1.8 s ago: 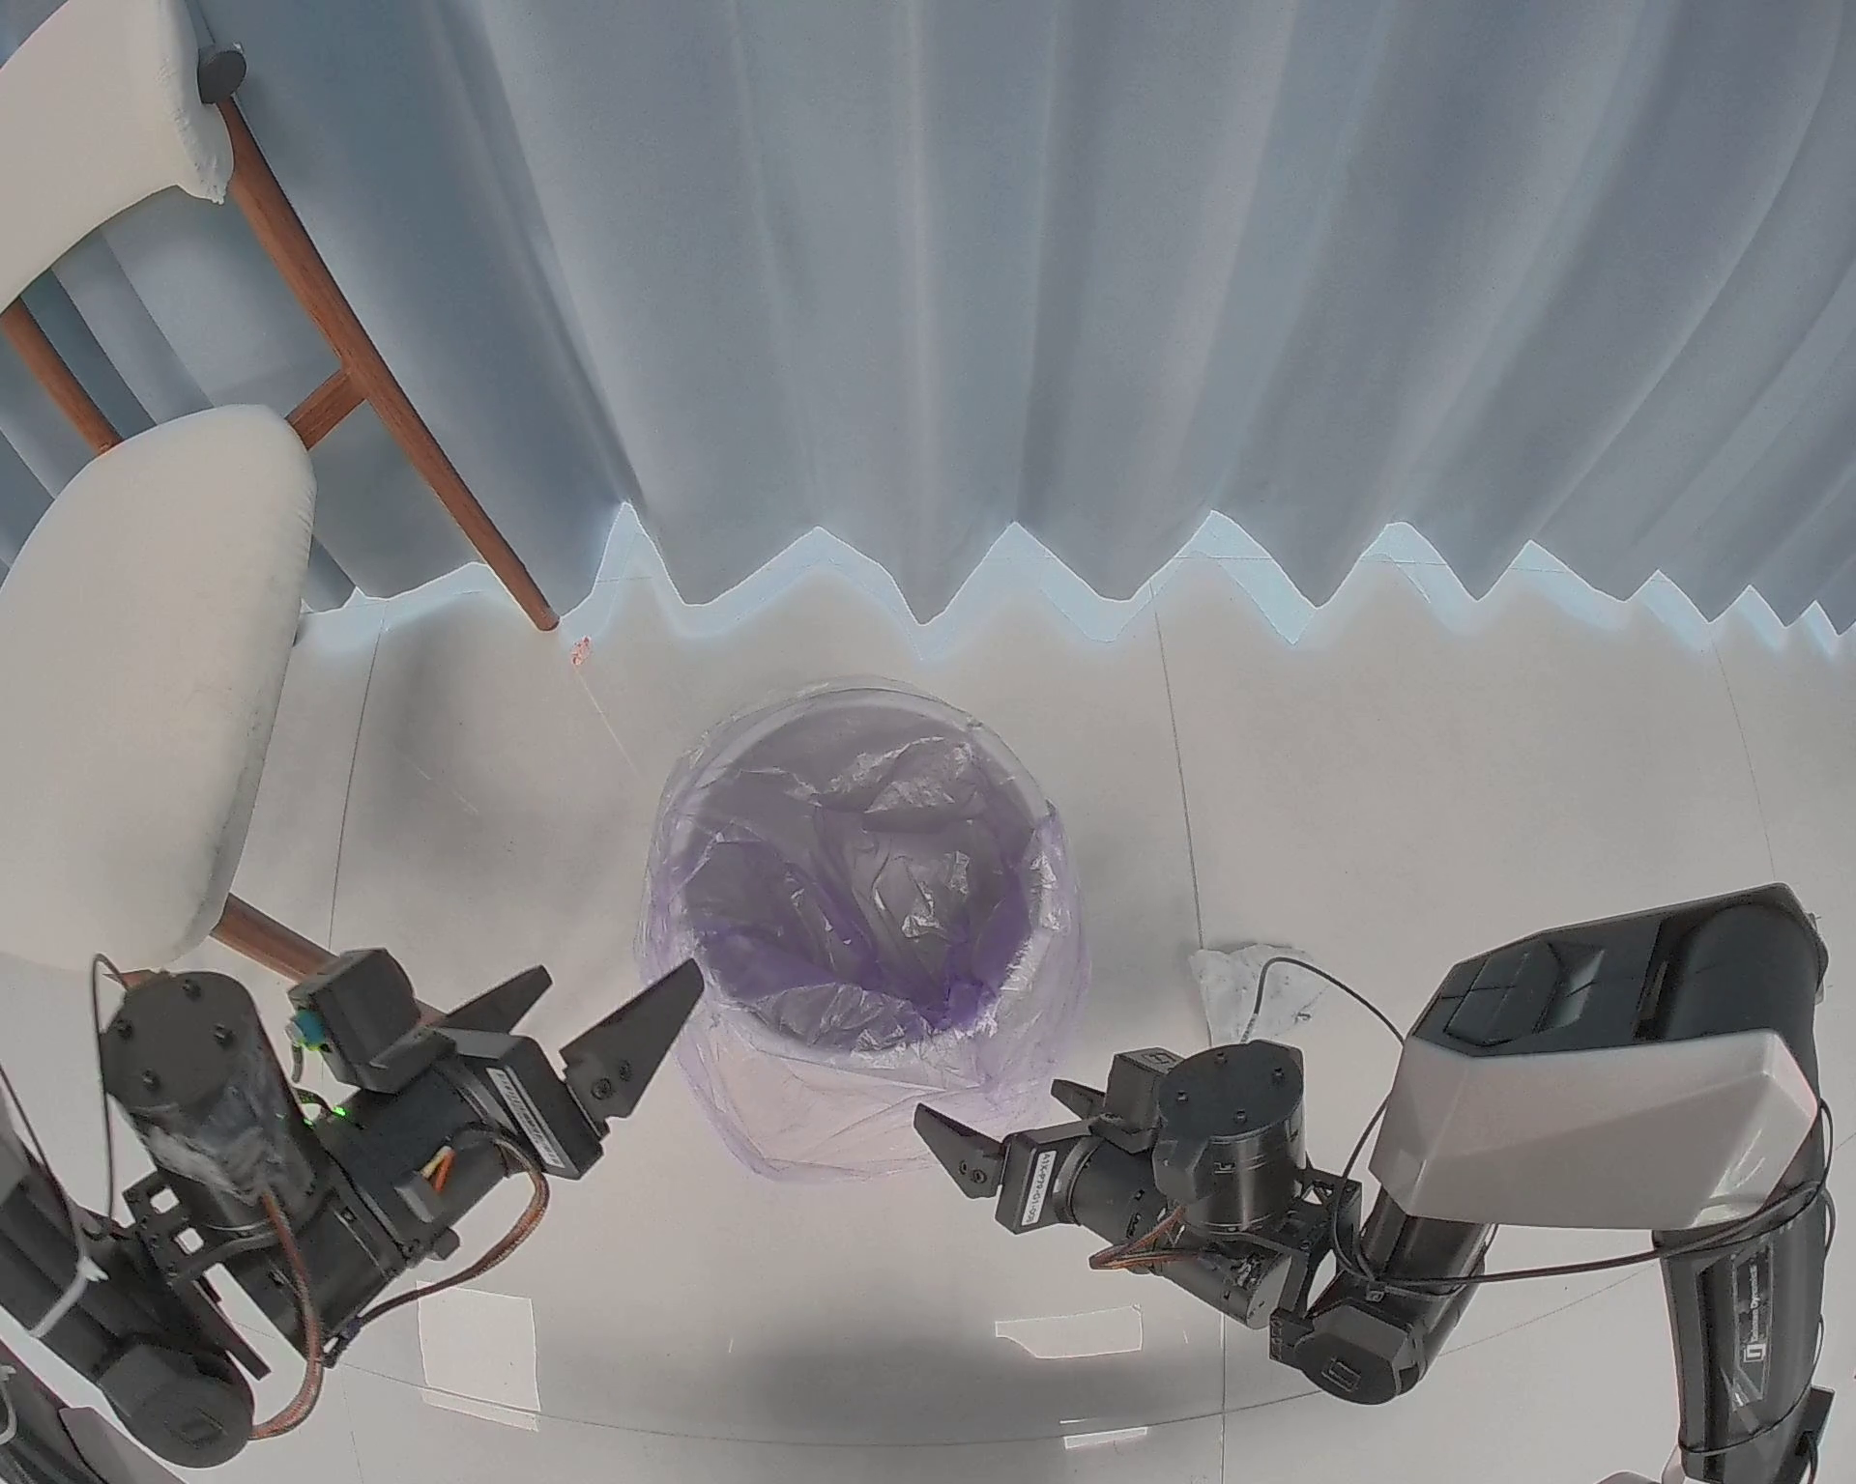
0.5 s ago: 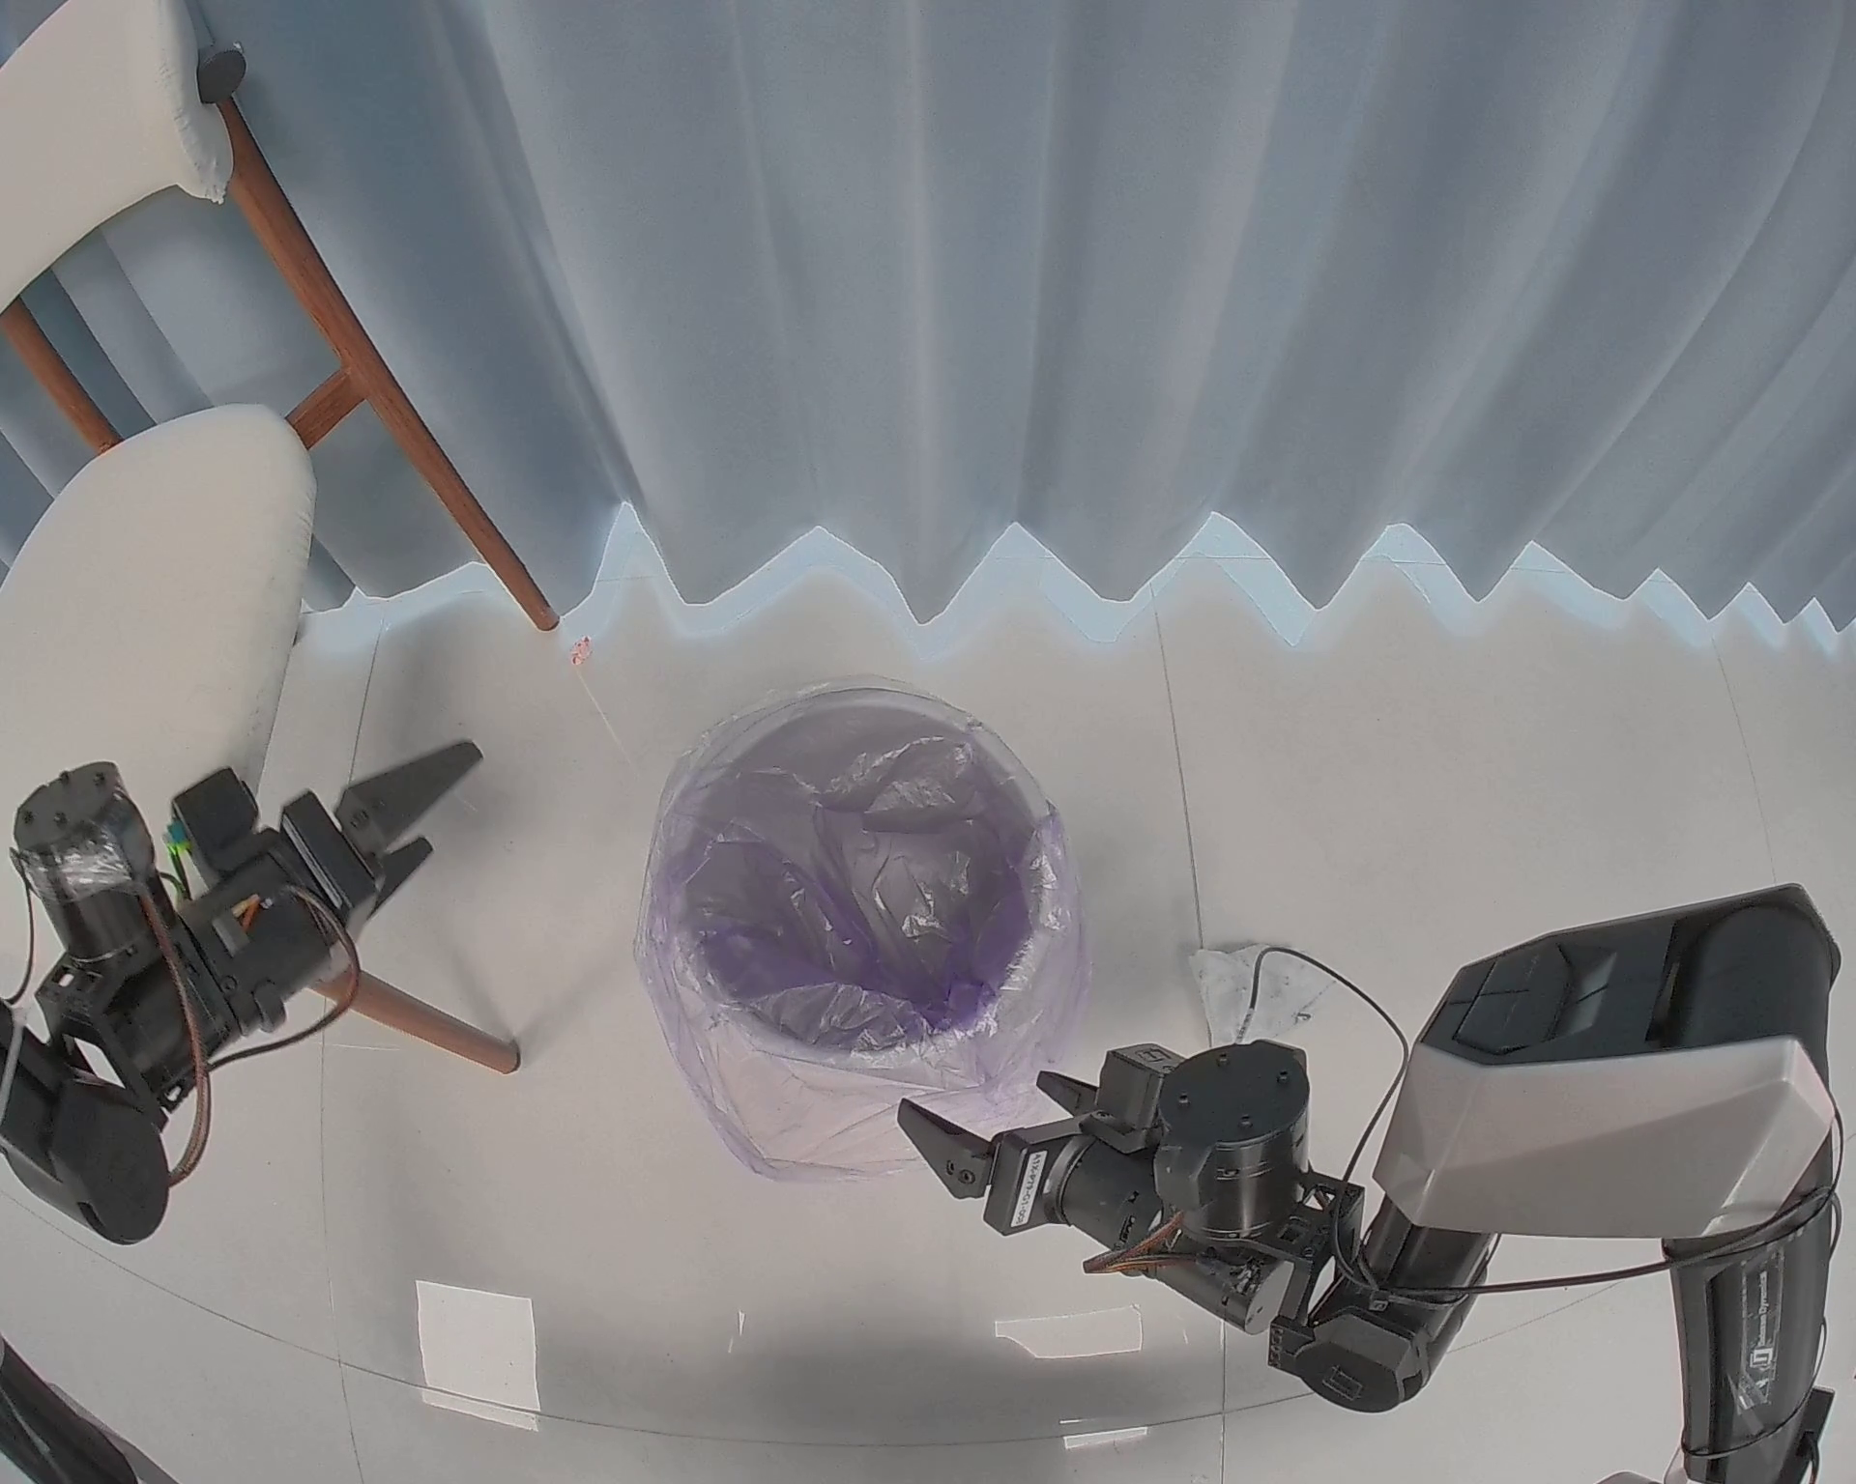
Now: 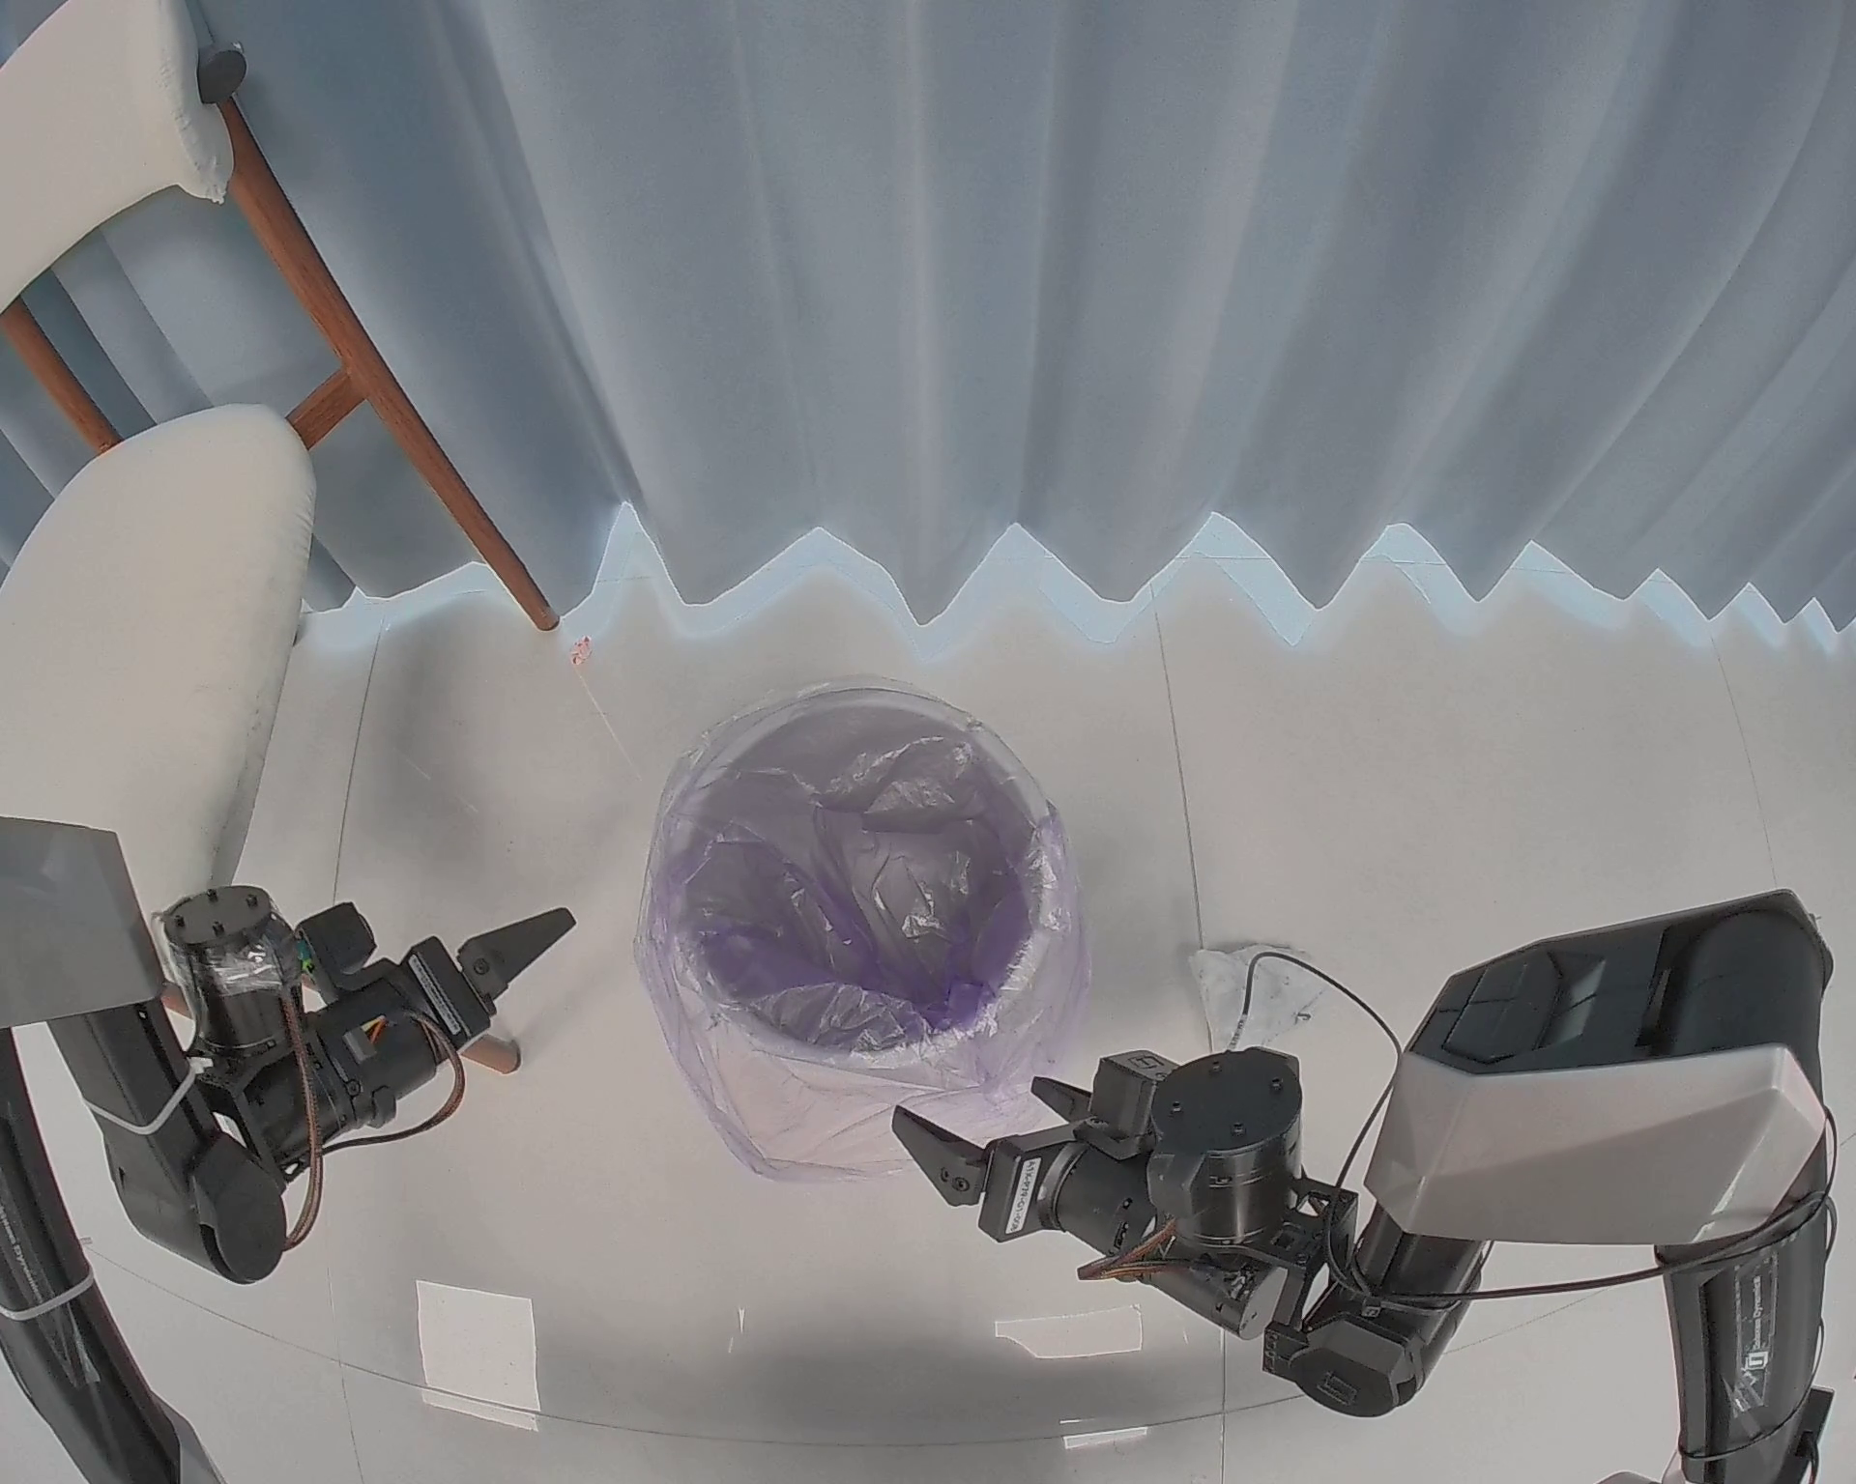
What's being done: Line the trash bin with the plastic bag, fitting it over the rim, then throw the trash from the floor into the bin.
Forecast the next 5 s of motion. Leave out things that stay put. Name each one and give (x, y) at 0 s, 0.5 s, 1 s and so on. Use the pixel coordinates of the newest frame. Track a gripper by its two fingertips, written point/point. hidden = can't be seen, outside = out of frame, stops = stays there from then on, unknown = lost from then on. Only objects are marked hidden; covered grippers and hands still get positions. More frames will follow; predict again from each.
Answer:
purple plastic bag: (861, 922) (861, 922) (861, 922) (861, 919) (861, 915) (861, 915) (859, 911) (856, 912) (855, 922) (857, 967) (858, 995)
round trash bin: (864, 887) (864, 887) (864, 887) (864, 887) (864, 887) (864, 887) (864, 887) (864, 887) (864, 896) (864, 941) (864, 968)
crumpled white tissue: (1253, 1000) (1253, 1000) (1253, 1000) (1253, 1000) (1253, 1000) (1253, 1000) (1253, 1000) (1253, 1000) (1253, 1007) (1258, 1045) hidden
robot's left gripper: (500, 980)/(563, 921) (548, 1045)/(620, 990) (561, 1025)/(631, 970) (581, 1009)/(650, 954) (601, 1004)/(670, 952) (576, 997)/(639, 939) (567, 1001)/(630, 944) (534, 932)/(606, 868) (451, 799)/(527, 735) (406, 658)/(478, 598) (336, 554)/(397, 474)
robot's right gripper: (907, 1118)/(1041, 1093) (903, 1118)/(1036, 1093) (897, 1131)/(1030, 1104) (894, 1137)/(1027, 1109) (894, 1141)/(1027, 1112) (895, 1136)/(1027, 1108) (897, 1132)/(1029, 1105) (900, 1132)/(1031, 1105) (893, 1136)/(1024, 1108) (906, 1116)/(1048, 1100) (964, 1182)/(1129, 1163)

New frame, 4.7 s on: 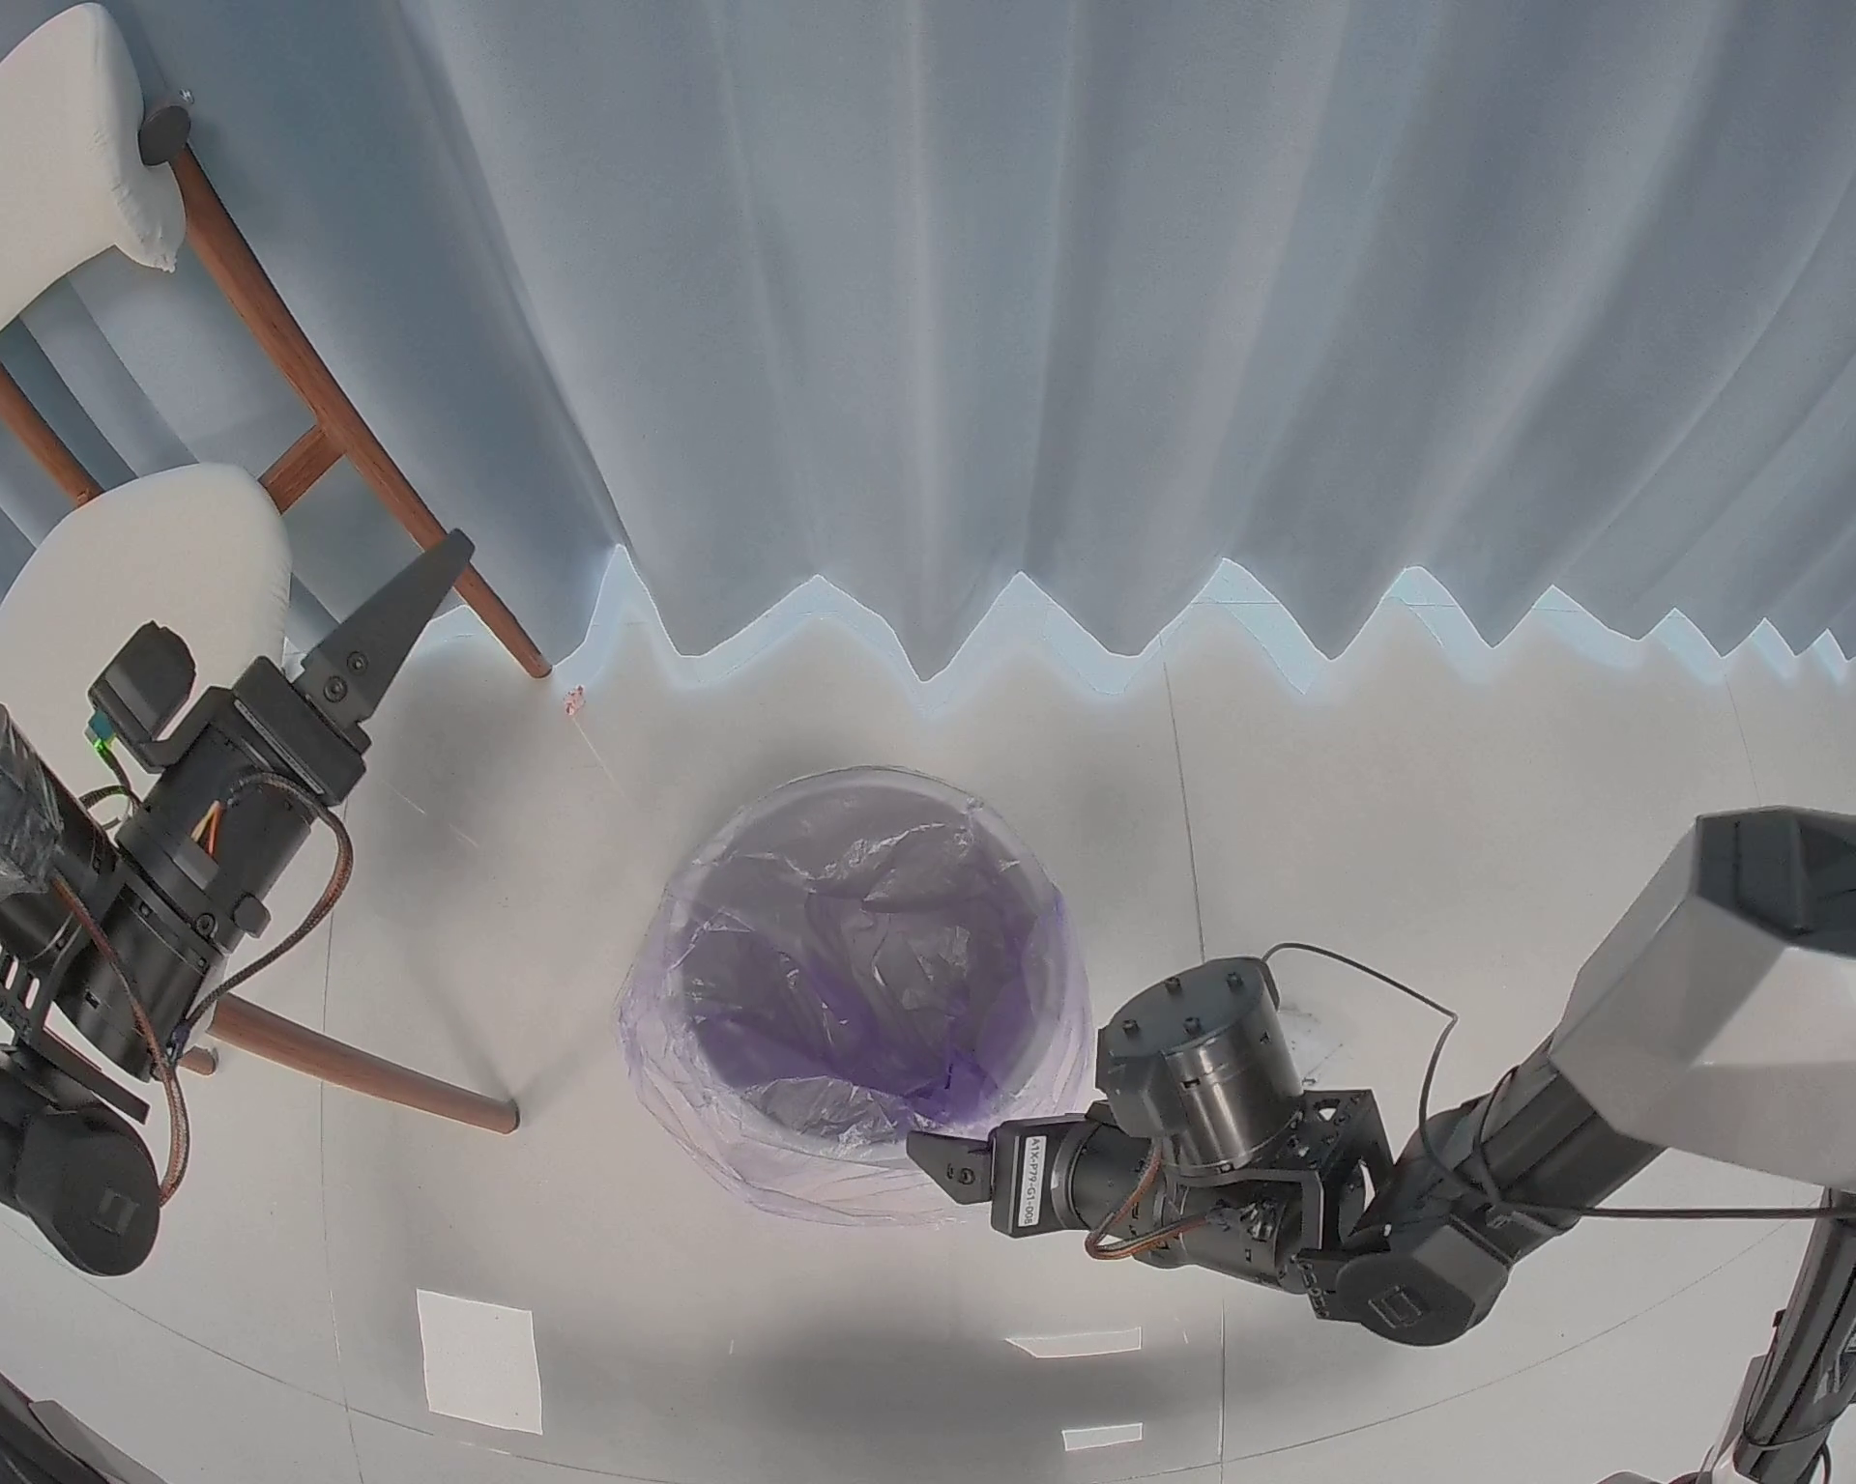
purple plastic bag: (858, 994) (858, 995) (858, 996) (862, 1005) (882, 1047) (892, 1018) (895, 988) stops
round trash bin: (864, 968) (864, 968) (864, 968) (866, 977) (873, 1025) (886, 996) (895, 965) stops
robot's left gripper: (383, 607)/(452, 543) (295, 521)/(348, 428) (223, 459)/(253, 351) (218, 462)/(245, 355) (216, 459)/(241, 353) (222, 469)/(248, 364) (245, 513)/(279, 414) (309, 704)/(386, 622) (444, 842)/(531, 786) (545, 1019)/(634, 982) (568, 1003)/(656, 968)
robot's right gripper: (923, 1144)/(1074, 1130) (937, 1129)/(1109, 1118) (906, 1103)/(1067, 1099) (945, 1085)/(1001, 1087) (1025, 1023)/(1044, 1015) (973, 911)/(1046, 879) (960, 861)/(1102, 832) (1070, 866)/(1213, 883) (1151, 893)/(1286, 895) (1165, 921)/(1300, 916) (1161, 924)/(1297, 918)

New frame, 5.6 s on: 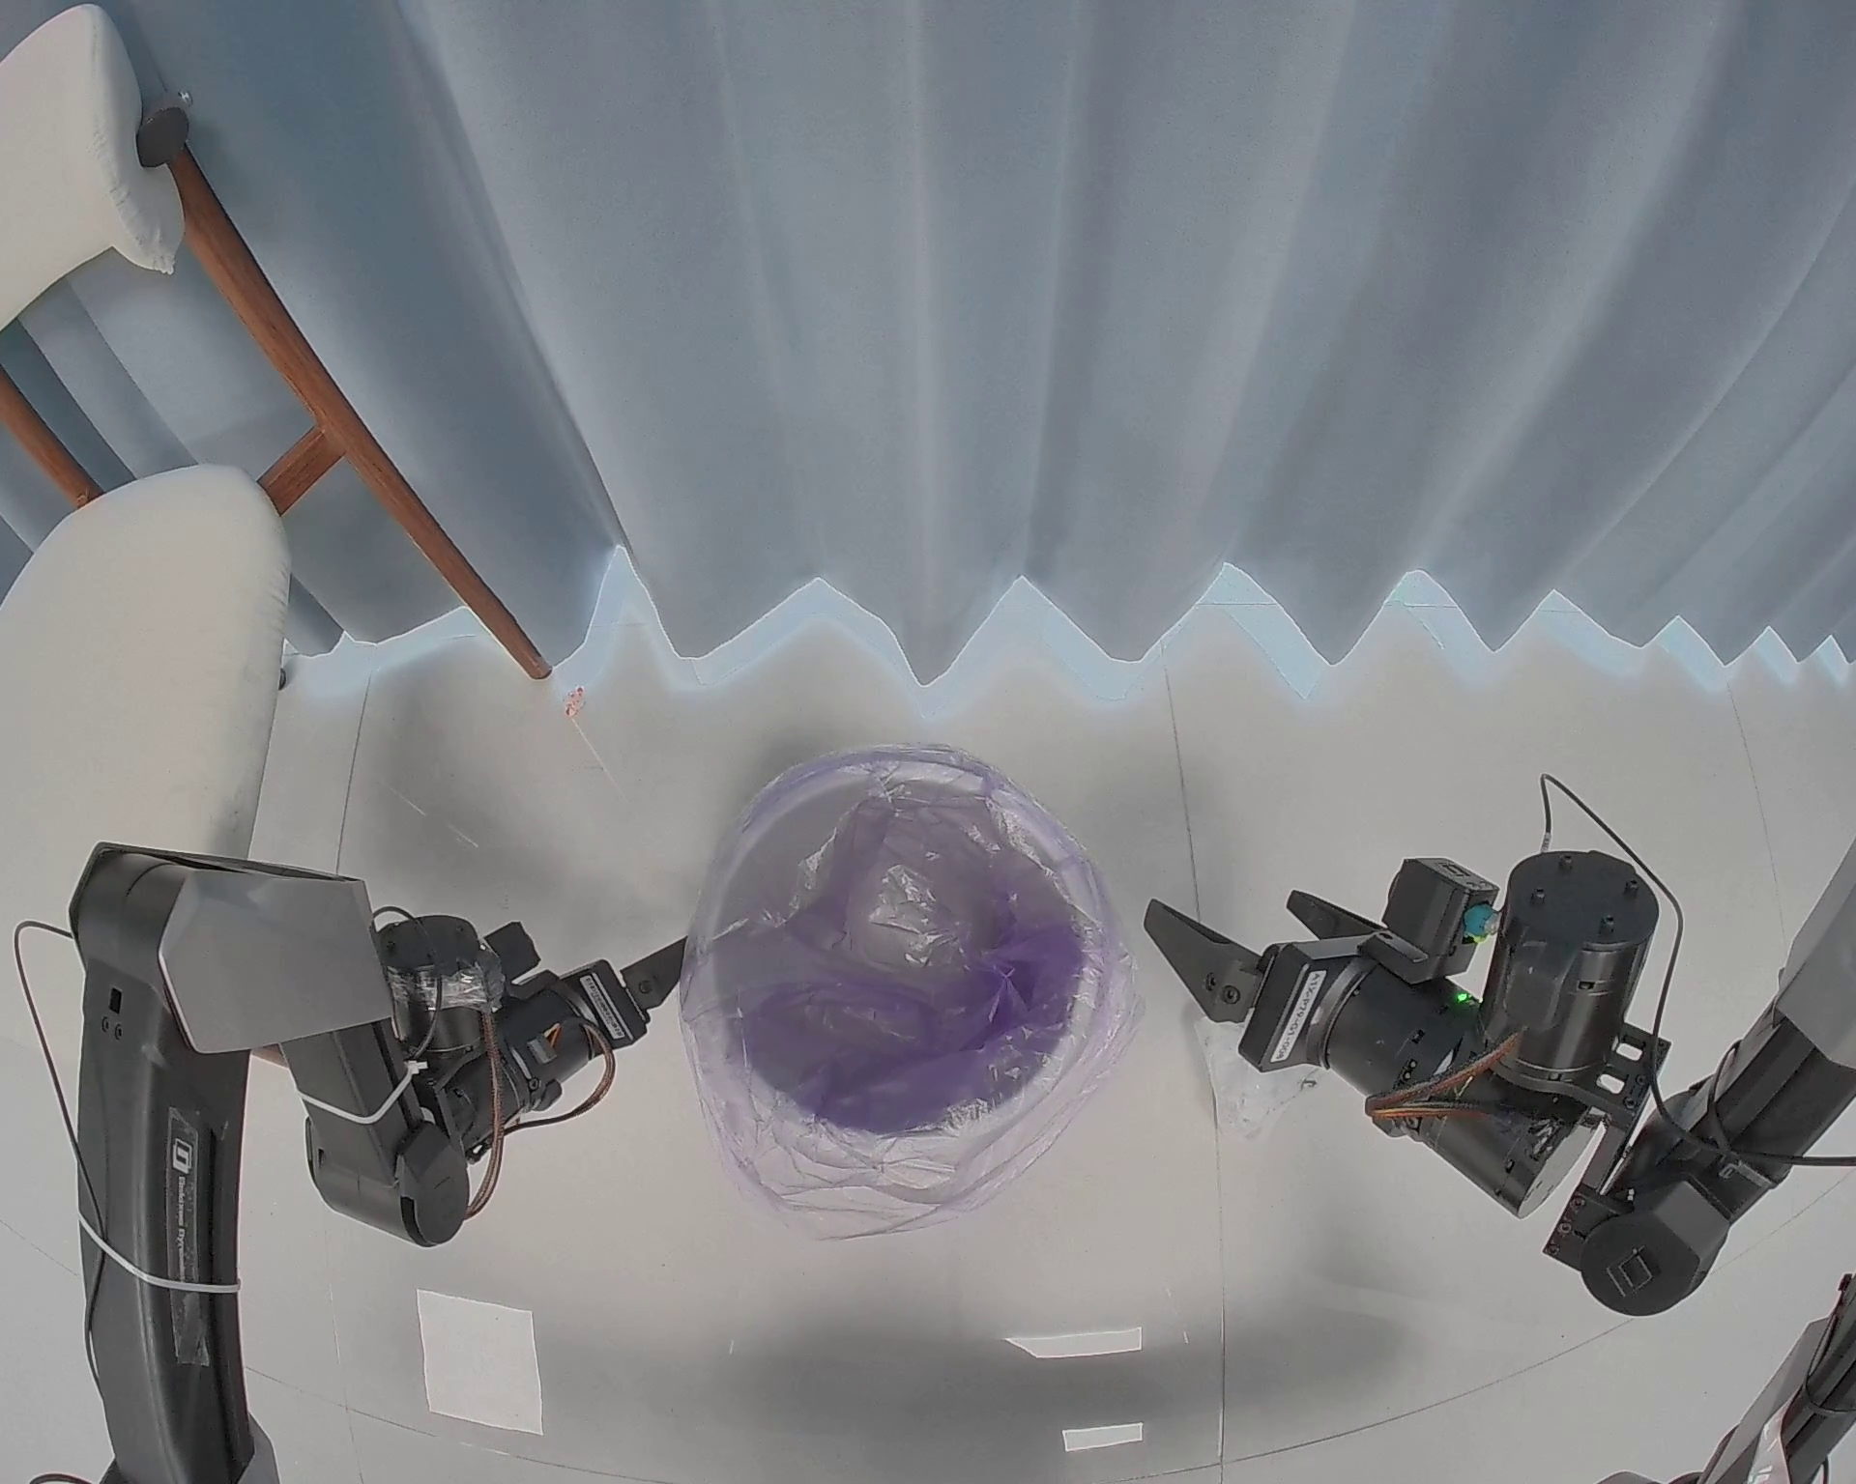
purple plastic bag: (905, 988) (902, 986) (902, 986) (902, 986) (900, 986) (897, 986) (896, 986) (875, 987) (839, 991) (797, 986) (754, 979)
round trash bin: (899, 965) (899, 965) (899, 965) (899, 965) (899, 965) (899, 965) (899, 965) (875, 967) (835, 970) (787, 964) (738, 955)
crumpled white tissue: (1262, 1067) (1262, 1067) (1262, 1067) (1262, 1067) (1262, 1067) (1262, 1067) (1262, 1067) (1243, 1069) (1213, 1072) (1177, 1072) (1140, 1072)
robot's left gripper: (608, 976)/(692, 943) (618, 976)/(701, 944) (619, 1000)/(700, 967) (618, 1009)/(691, 964) (600, 1003)/(678, 955) (561, 922)/(648, 864) (428, 624)/(499, 536) (329, 457)/(346, 363) (279, 424)/(265, 327) (254, 411)/(230, 321) (258, 420)/(228, 336)
robot's right gripper: (1160, 916)/(1296, 911) (1158, 922)/(1294, 915) (1152, 936)/(1288, 928) (1150, 936)/(1286, 929) (1150, 948)/(1286, 940) (1145, 961)/(1280, 953) (1136, 966)/(1268, 961) (1165, 958)/(1296, 961) (1178, 976)/(1317, 975) (1092, 954)/(1228, 938) (1058, 1020)/(1180, 991)

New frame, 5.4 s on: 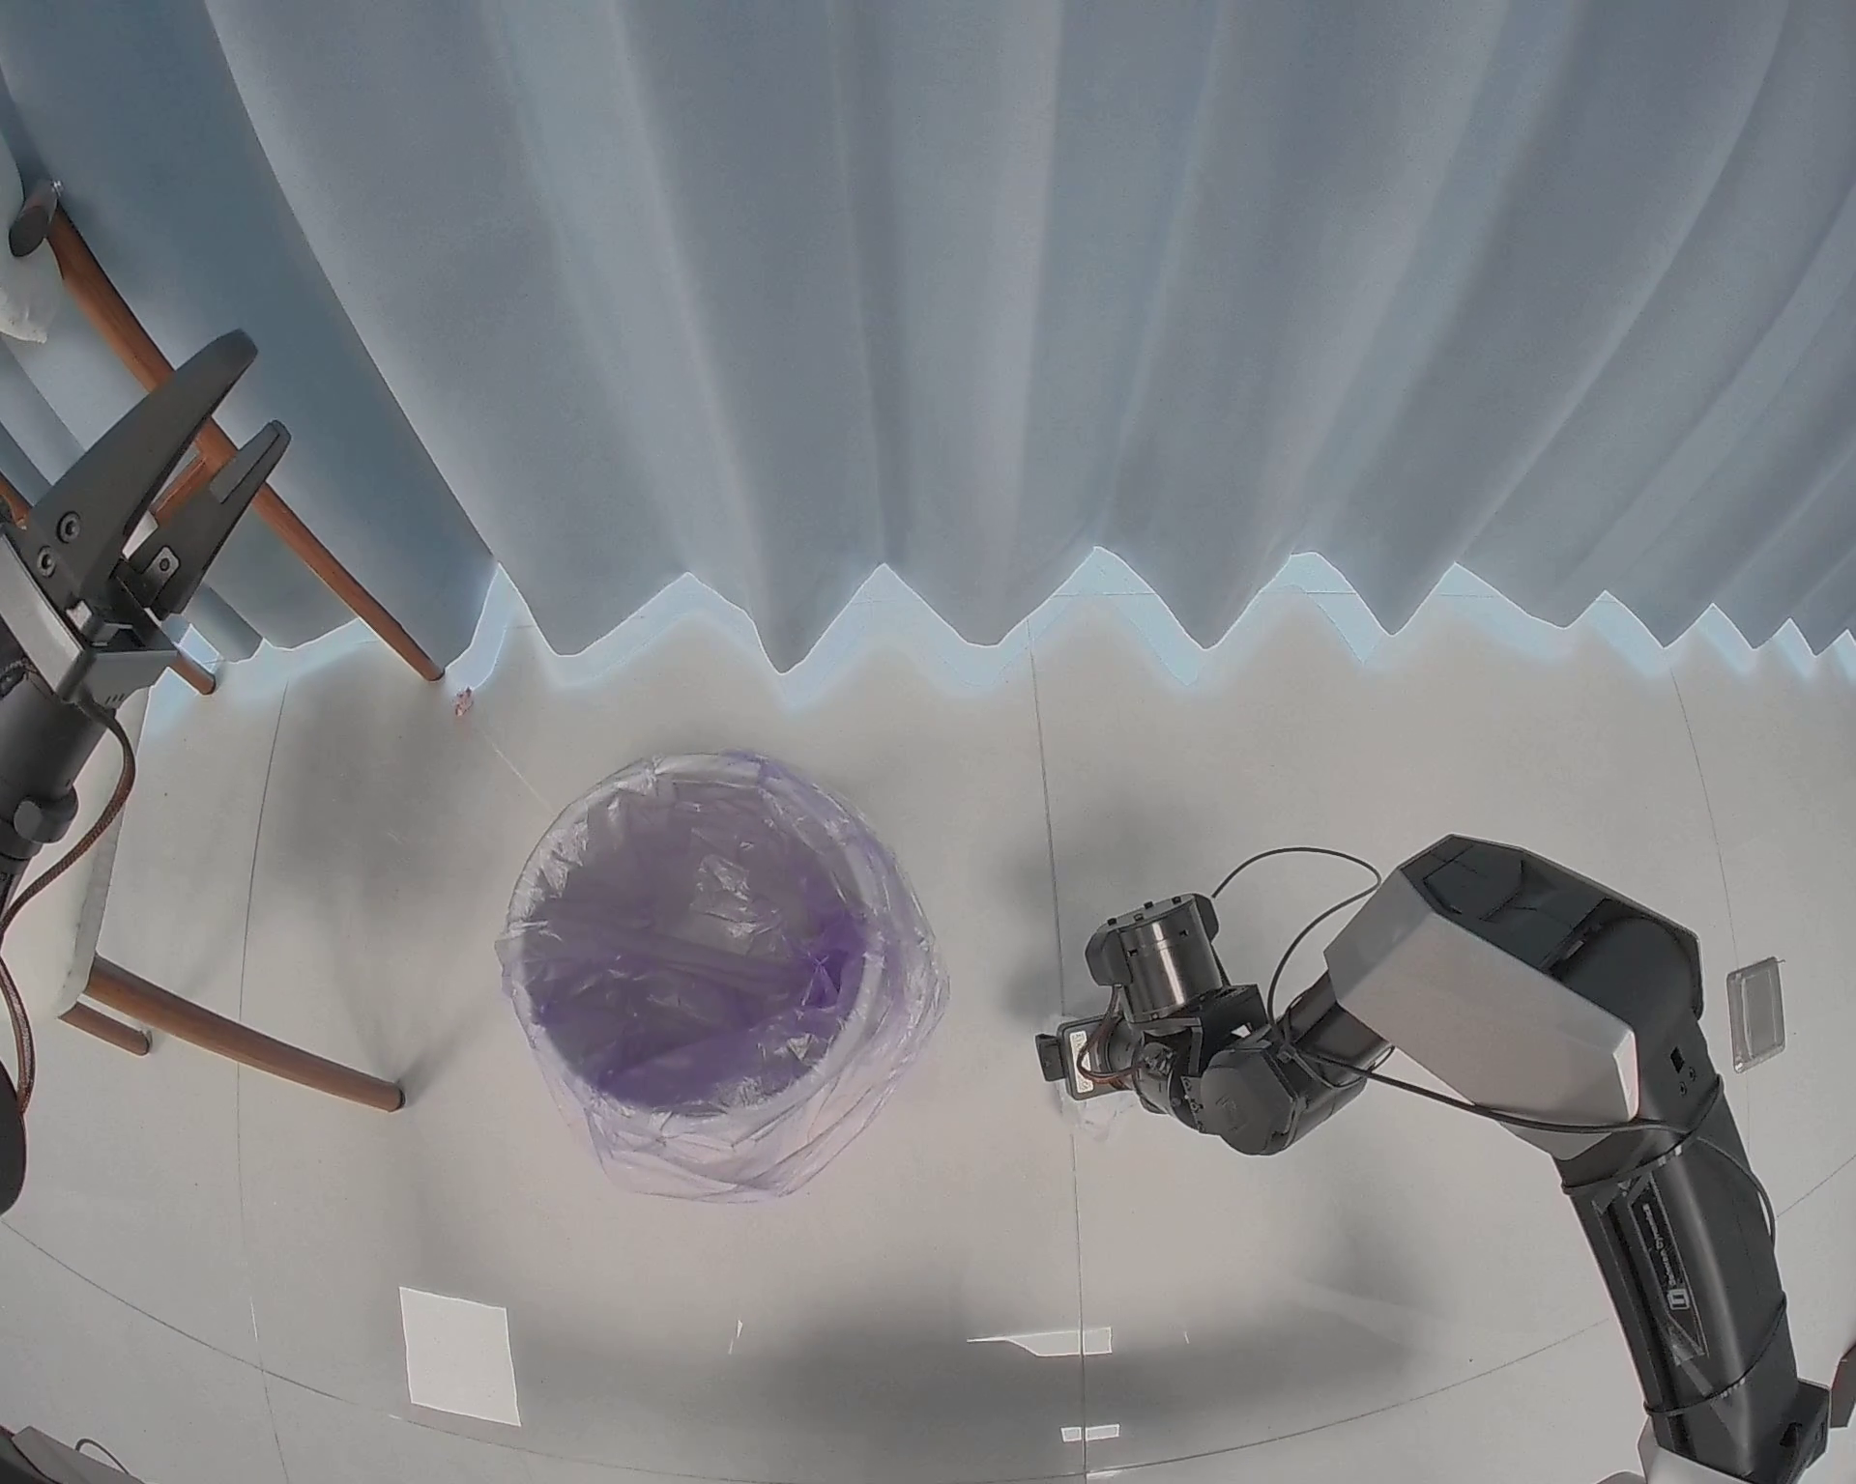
purple plastic bag: (719, 974) (724, 913) (725, 901) (725, 901) (724, 943) (722, 1011) (743, 1051) (825, 1070) (928, 1074) (945, 1084) (945, 1064)
round trash bin: (699, 948) (704, 880) (705, 867) (705, 867) (701, 912) (696, 988) (719, 1032) (812, 1053) (932, 1058) (954, 1072) (960, 1070)
crumpled white tissue: (1111, 1072) (1111, 1022) (1111, 1011) (1116, 1010) (1145, 998) (1189, 980) (994, 1091) (903, 1107) (914, 1007) (942, 986) (937, 1052)
robot's left gripper: (270, 428)/(230, 349) (246, 424)/(210, 347) (238, 421)/(200, 344) (238, 420)/(199, 343) (250, 502)/(200, 460) (221, 594)/(166, 587) (224, 616)/(124, 575) (222, 634)/(101, 601) (251, 684)/(112, 676) (264, 716)/(117, 723) (273, 737)/(138, 779)
robot's right gripper: (1049, 1041)/(1168, 1013) (1032, 1007)/(1149, 983) (1048, 988)/(1162, 970) (1104, 968)/(1121, 966) (1132, 980)/(1151, 979) (1149, 945)/(1172, 944) (918, 1078)/(947, 1069) (851, 1106)/(878, 1095) (887, 982)/(911, 975) (903, 979)/(965, 962) (906, 1002)/(1062, 955)

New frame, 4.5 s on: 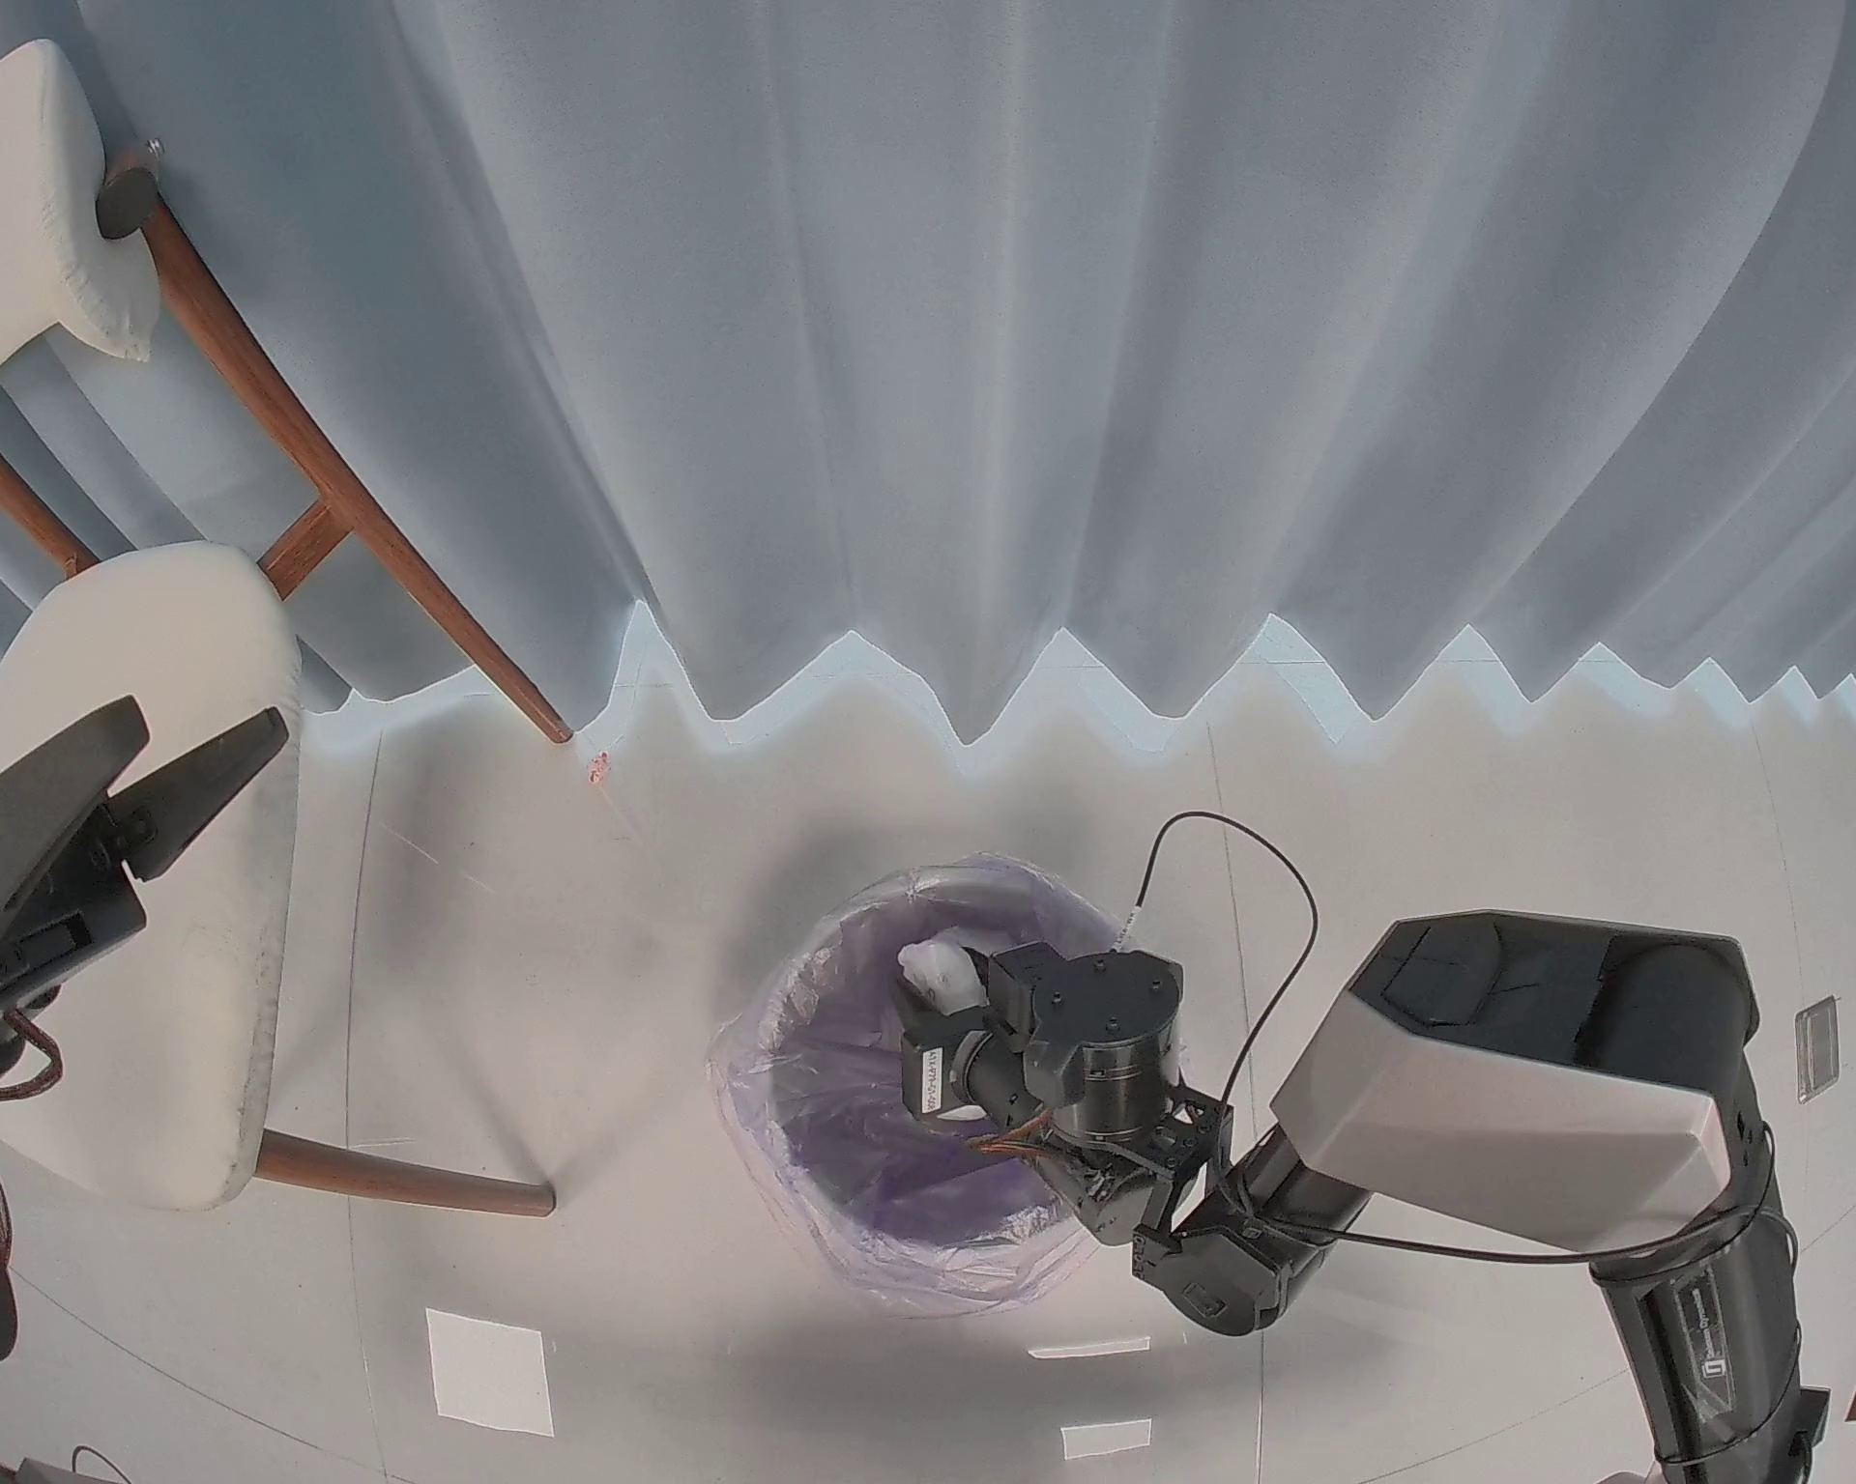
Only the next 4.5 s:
crumpled white tissue: (942, 986) (937, 1052) stops
robot's left gripper: (264, 716)/(117, 723) (273, 737)/(138, 779) (219, 732)/(99, 863) (216, 1188)/(130, 1451) outside (124, 1217)/(204, 1364) (136, 1259)/(272, 1355) (133, 1258)/(268, 1350) (98, 1251)/(232, 1326) (94, 1250)/(228, 1324)
robot's right gripper: (903, 979)/(965, 962) (906, 1002)/(1062, 955) (1234, 934)/(1410, 882) (1642, 938)/(1774, 920) (1845, 1020)/outside (1769, 1191)/outside (1725, 1255)/(1826, 1184) (1787, 1204)/outside (1743, 1247)/(1849, 1165) (1734, 1257)/(1835, 1187)

